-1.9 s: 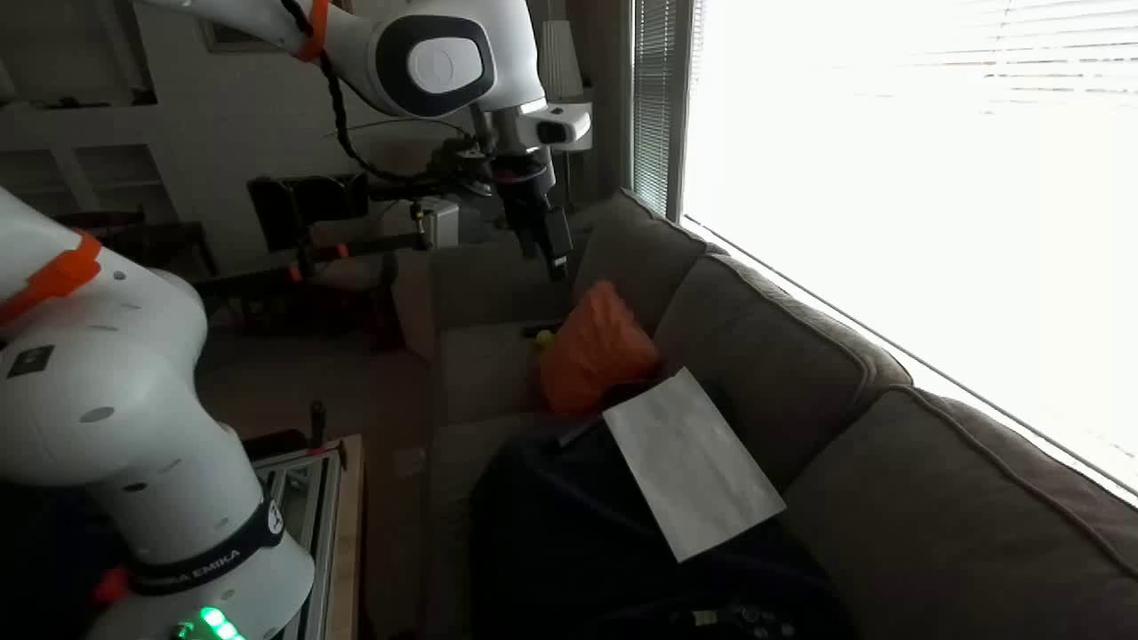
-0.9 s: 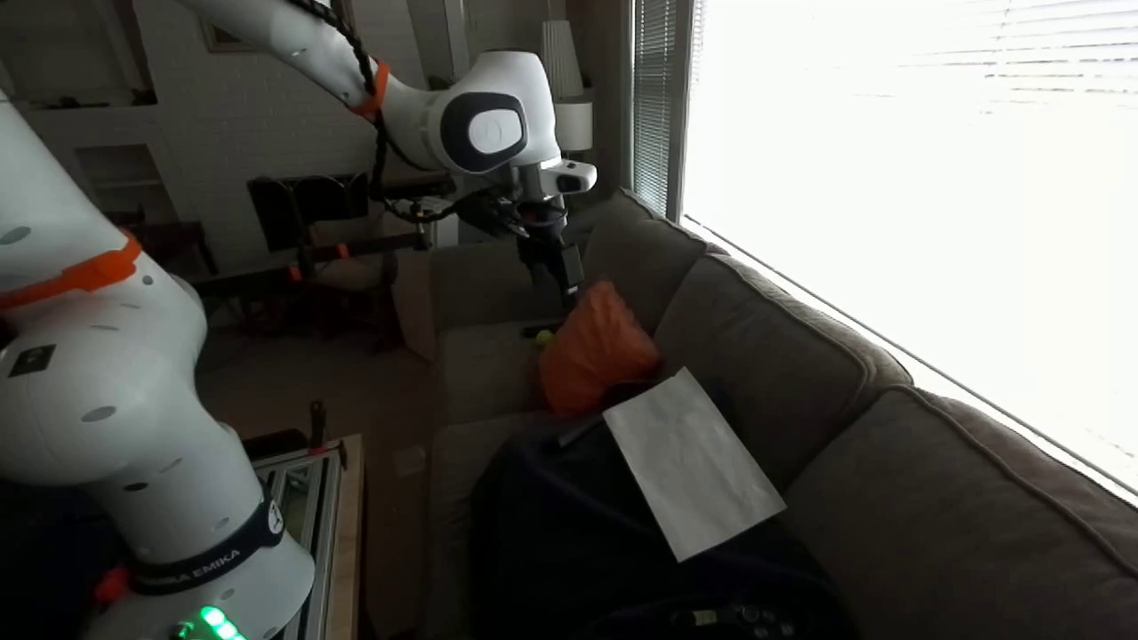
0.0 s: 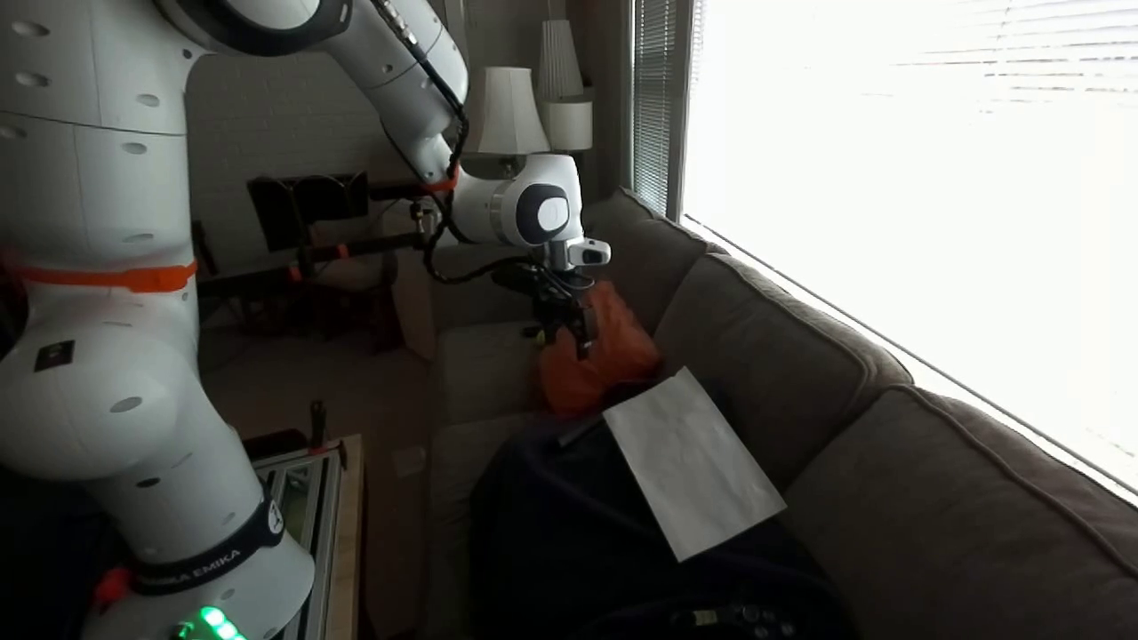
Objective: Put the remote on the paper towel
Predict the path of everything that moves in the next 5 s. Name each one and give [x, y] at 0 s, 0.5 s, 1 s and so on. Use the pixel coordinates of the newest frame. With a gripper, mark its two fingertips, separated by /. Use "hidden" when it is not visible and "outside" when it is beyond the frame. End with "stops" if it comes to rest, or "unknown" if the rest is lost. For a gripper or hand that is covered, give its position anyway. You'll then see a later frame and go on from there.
black remote control: [592, 423] [592, 423] [592, 423] [592, 423] [592, 423] [592, 423] [592, 423] [592, 423] [593, 423] [597, 407] [610, 379]
gripper: [584, 358]/[553, 345] [583, 360]/[553, 347] [556, 379]/[531, 372] [593, 395]/[567, 400] [603, 398]/[578, 402] [605, 401]/[580, 405] [609, 412]/[588, 416] [609, 416]/[597, 418] [609, 418]/[595, 421] [609, 413]/[597, 415] [622, 361]/[609, 359]

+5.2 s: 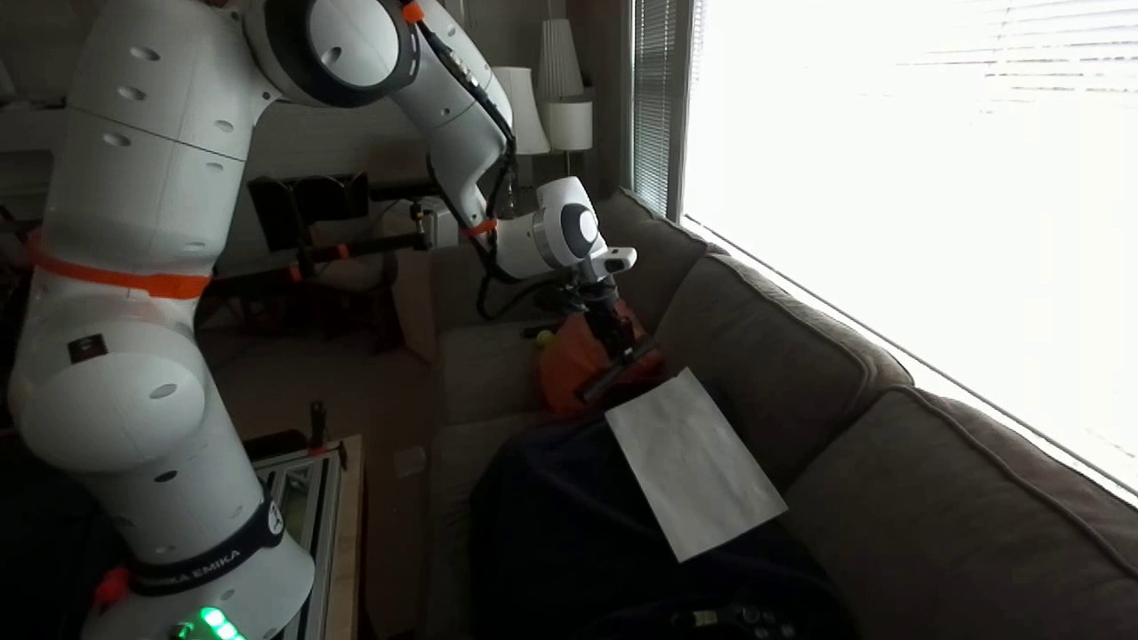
black remote control: [617, 370] [639, 393] [648, 405] [656, 416] [679, 416] [674, 422] [667, 434] [680, 440] [693, 446] [693, 452] [687, 457]
gripper: [630, 362]/[616, 357] [649, 390]/[633, 376] [635, 446]/[616, 427] [660, 436]/[636, 419] [721, 402]/[689, 389] [686, 406]/[655, 401] [687, 427]/[658, 429] [723, 432]/[699, 443] [710, 420]/[688, 434] [692, 435]/[664, 447] [688, 389]/[638, 404]

